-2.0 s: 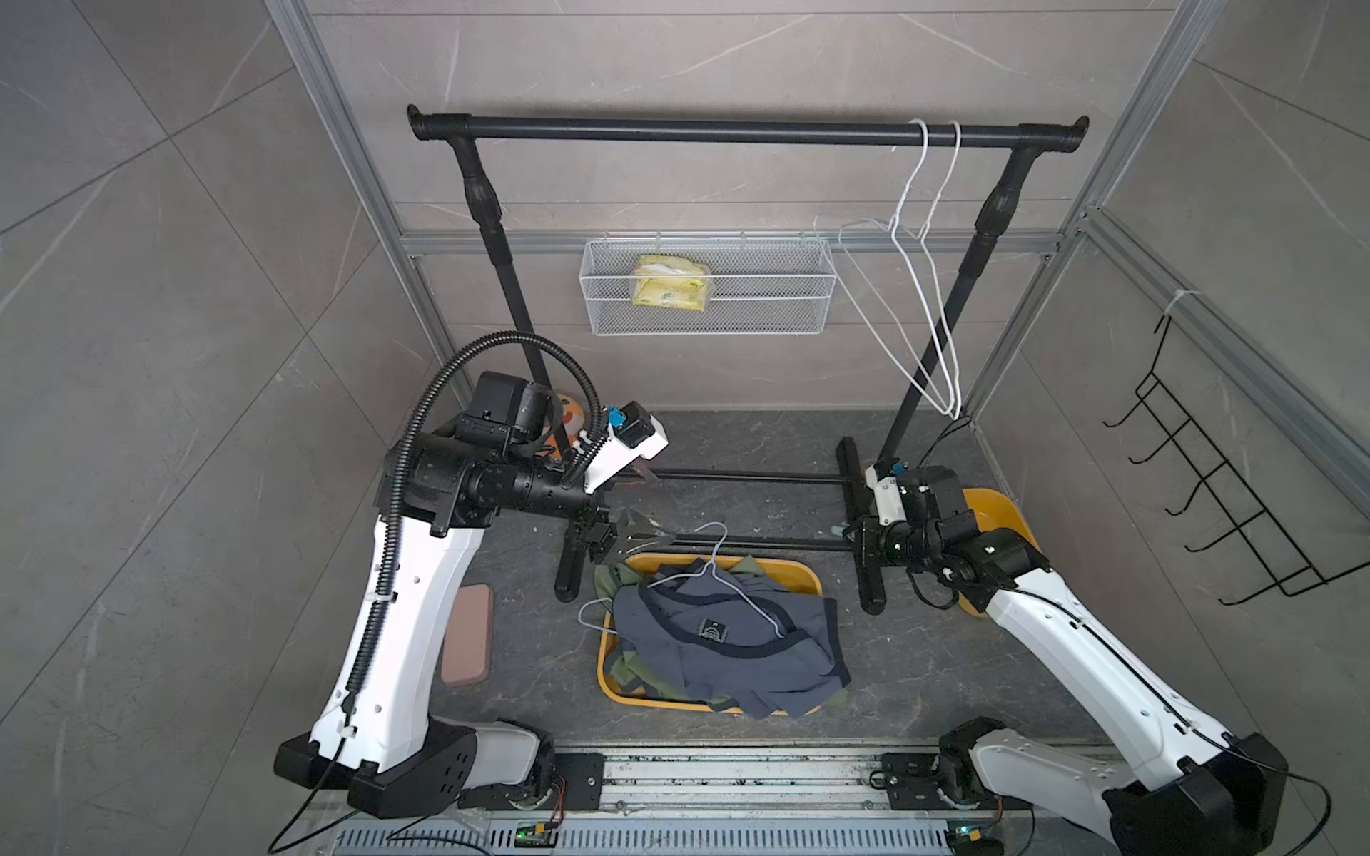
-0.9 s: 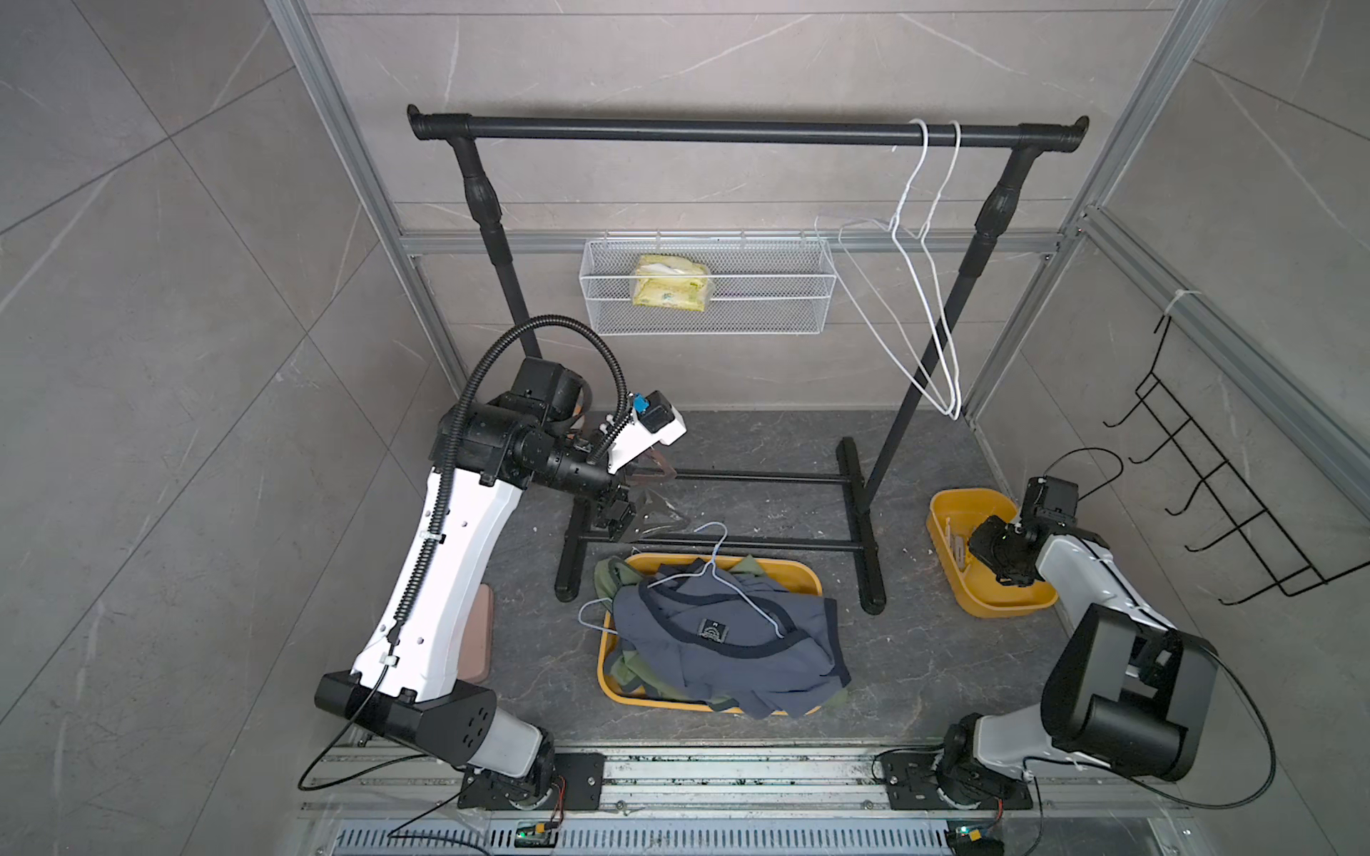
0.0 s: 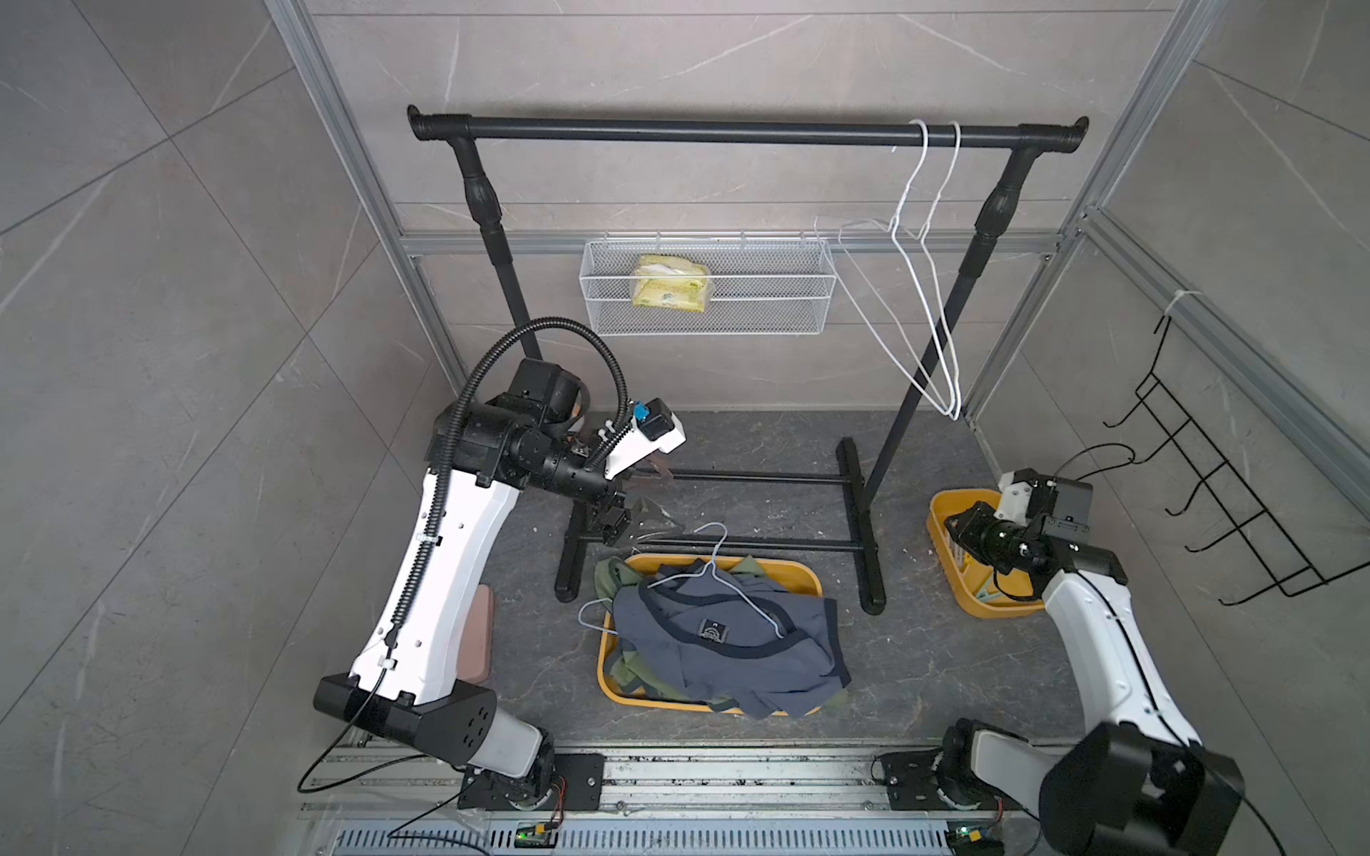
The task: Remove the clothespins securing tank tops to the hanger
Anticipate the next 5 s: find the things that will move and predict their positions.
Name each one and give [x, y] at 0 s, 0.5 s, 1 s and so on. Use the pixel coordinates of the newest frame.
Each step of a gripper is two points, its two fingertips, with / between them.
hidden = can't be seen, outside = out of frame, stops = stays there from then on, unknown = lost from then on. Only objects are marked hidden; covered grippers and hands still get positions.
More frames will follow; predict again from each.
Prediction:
light blue wire hanger: [685, 588] [685, 588] [685, 588] [685, 588] [686, 588] [697, 576] [729, 539] [761, 519] [769, 519] [784, 546] [804, 564]
navy tank top: [730, 644] [730, 644] [730, 644] [730, 644] [731, 644] [732, 639] [733, 626] [745, 611] [746, 608] stops
robot's left gripper: [671, 480]/[681, 530] [654, 492]/[665, 548] [652, 498]/[664, 552] [651, 505]/[663, 559] [651, 509]/[663, 562] [647, 494]/[666, 543] [626, 487]/[647, 512] [635, 476]/[663, 509] [659, 491]/[664, 497] [646, 481]/[648, 482] [624, 456]/[626, 457]
robot's right gripper: [946, 522]/[954, 528] [830, 599]/[837, 598] [744, 590]/[753, 586] [713, 581]/[723, 577] [709, 586]/[717, 582] [707, 575]/[708, 575] [716, 523]/[717, 522] [757, 506]/[758, 505] [759, 502]/[759, 501] [784, 541]/[785, 540] [816, 555]/[817, 554]

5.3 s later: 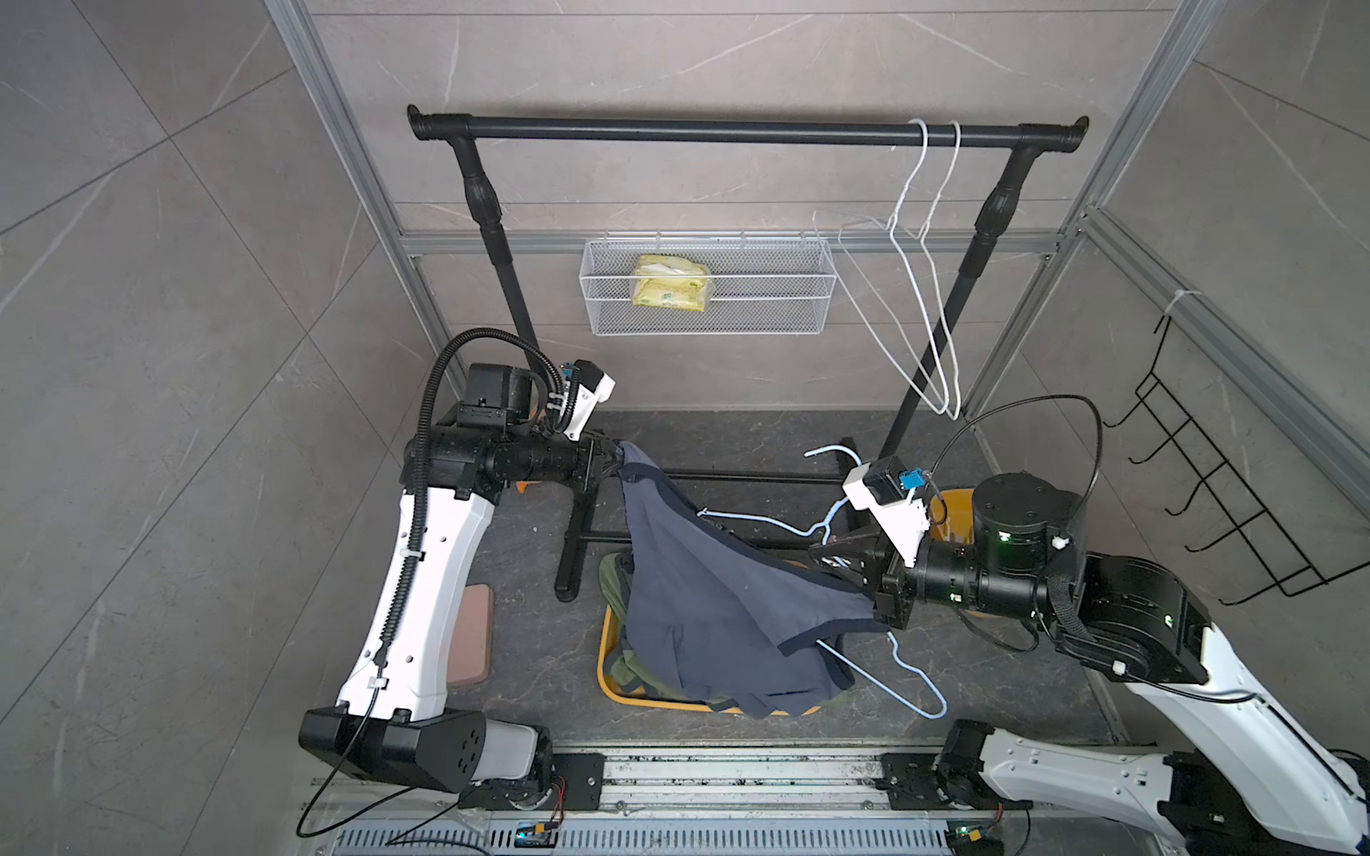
light blue wire hanger: [816, 574] [810, 549] [804, 530] [768, 482] [731, 427] [703, 383] [727, 330] [747, 345] [756, 419] [752, 476] [728, 496]
navy tank top: [739, 595] [735, 590] [738, 592] [738, 604] [732, 613] [725, 618] stops
robot's left gripper: [624, 458]/[627, 458] [628, 463]/[630, 463] [628, 467]/[630, 469] [638, 481]/[639, 482] [645, 506]/[646, 507] [644, 514]/[645, 515] [646, 511]/[661, 528] [655, 492]/[675, 526] [638, 391]/[664, 450] [671, 410]/[687, 465] [682, 481]/[683, 484]
robot's right gripper: [811, 552]/[811, 551] [808, 514]/[808, 513] [842, 508]/[843, 507] [781, 488]/[782, 487] [738, 415]/[738, 414] [708, 379]/[709, 379] [736, 326]/[737, 325] [760, 300]/[761, 299] [767, 407]/[768, 406] [742, 460]/[743, 459] [733, 481]/[735, 475]

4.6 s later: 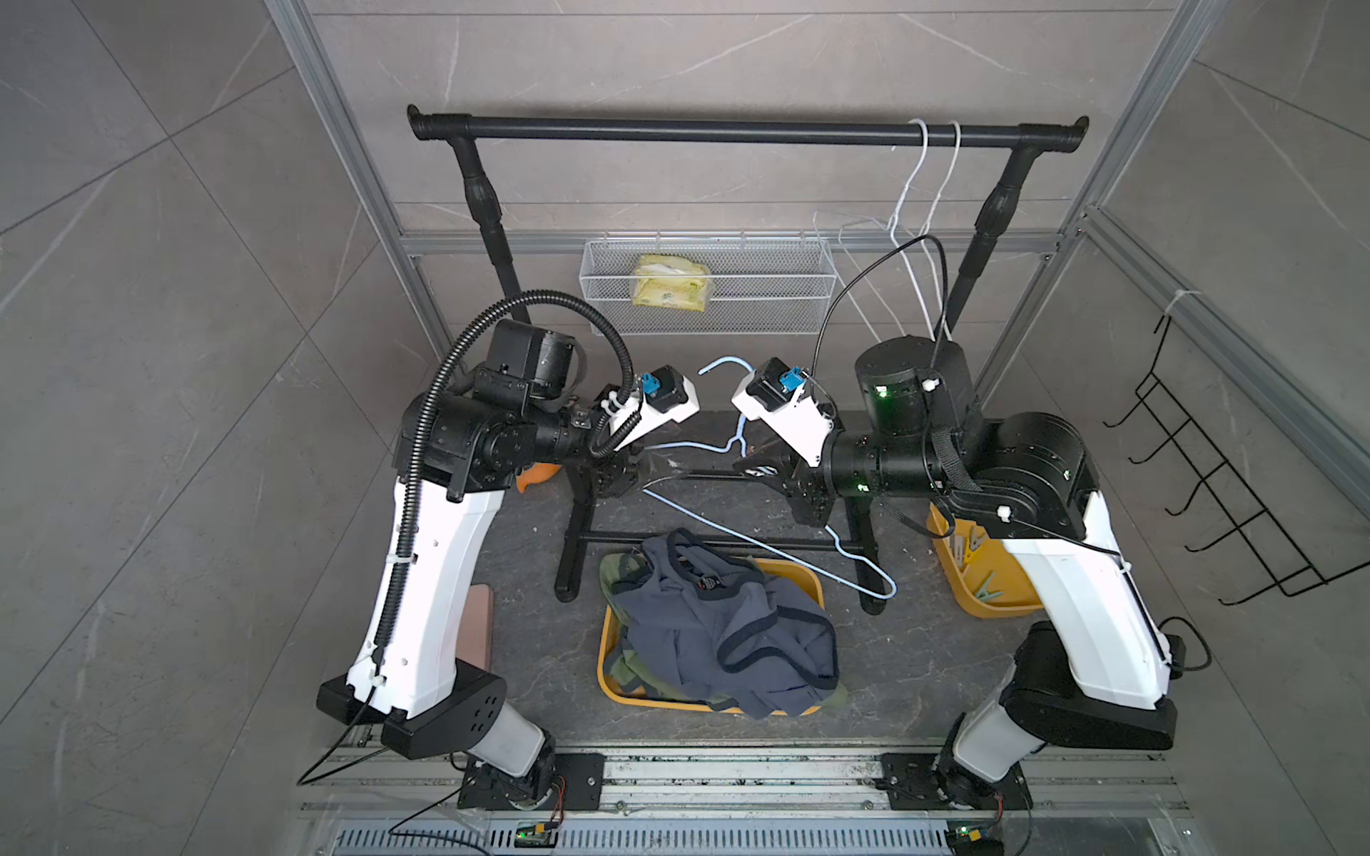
light blue wire hanger: [749, 488] [725, 496] [717, 490] [755, 387] [787, 298] [809, 250] [818, 240] [817, 246] [827, 263] [843, 260] [842, 275]
robot's left gripper: [679, 432]/[688, 472] [678, 482]/[678, 485] [665, 467]/[669, 491] [627, 371]/[668, 439] [627, 393]/[669, 459] [651, 410]/[685, 472] [656, 413]/[689, 473] [665, 417]/[696, 476] [667, 417]/[698, 477] [634, 419]/[679, 467] [537, 485]/[598, 499]
robot's right gripper: [737, 466]/[738, 465] [730, 496]/[736, 483] [759, 507]/[759, 506] [788, 447]/[789, 446] [805, 323]/[806, 323] [820, 264]/[821, 264] [821, 255]/[822, 255] [810, 256]/[829, 254] [829, 258]/[887, 250] [858, 319]/[911, 299] [807, 514]/[848, 486]

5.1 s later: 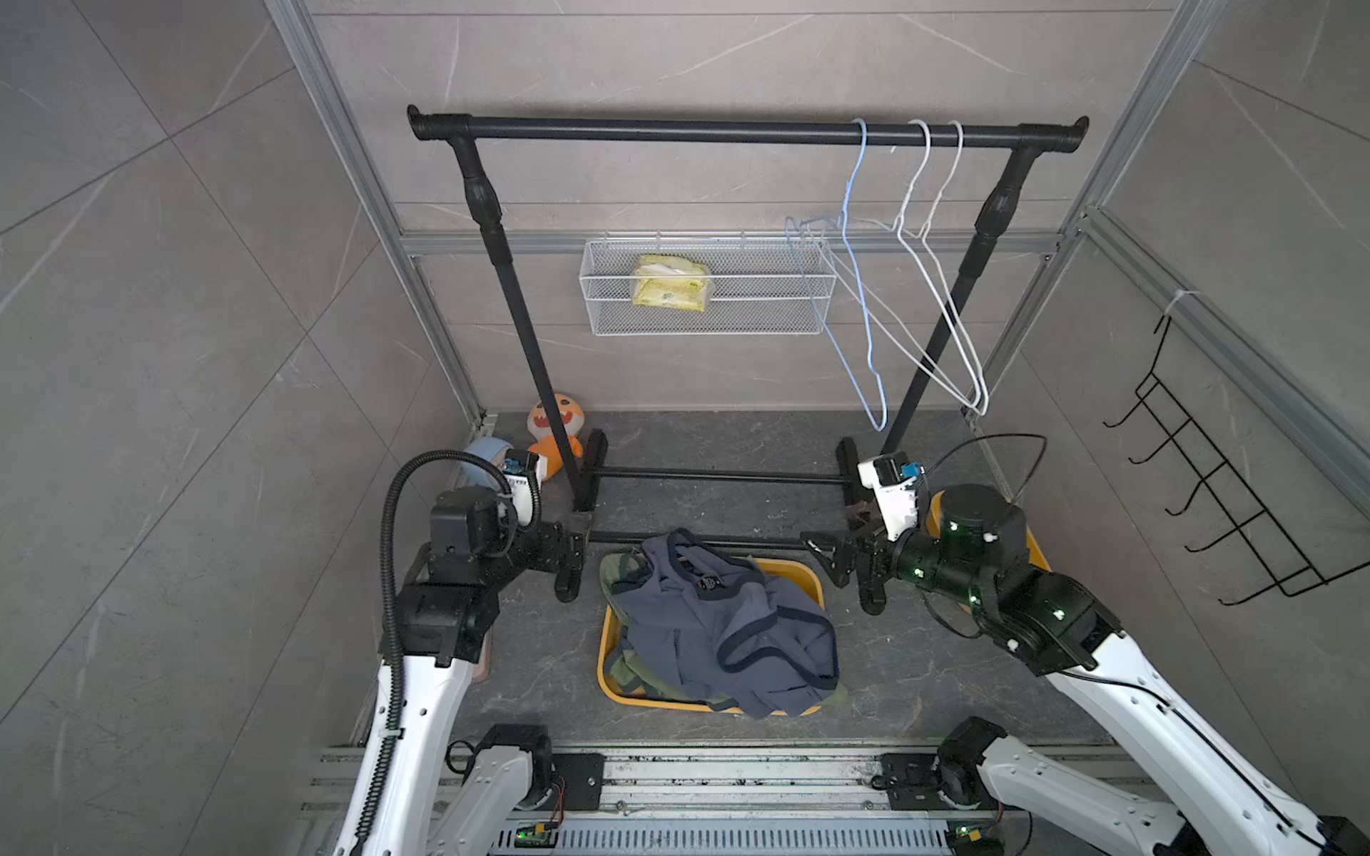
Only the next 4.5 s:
robot's left gripper: [530, 508]/[591, 516] [537, 566]/[590, 566] [516, 548]/[567, 542] [521, 547]/[570, 541] [519, 541]/[568, 535] [521, 541]/[571, 535] [521, 539]/[571, 534] [530, 556]/[580, 553] [519, 527]/[570, 522] [519, 535]/[569, 530]
robot's right gripper: [802, 535]/[845, 510] [817, 563]/[869, 547] [879, 533]/[935, 539] [893, 528]/[946, 541] [873, 519]/[925, 524] stops

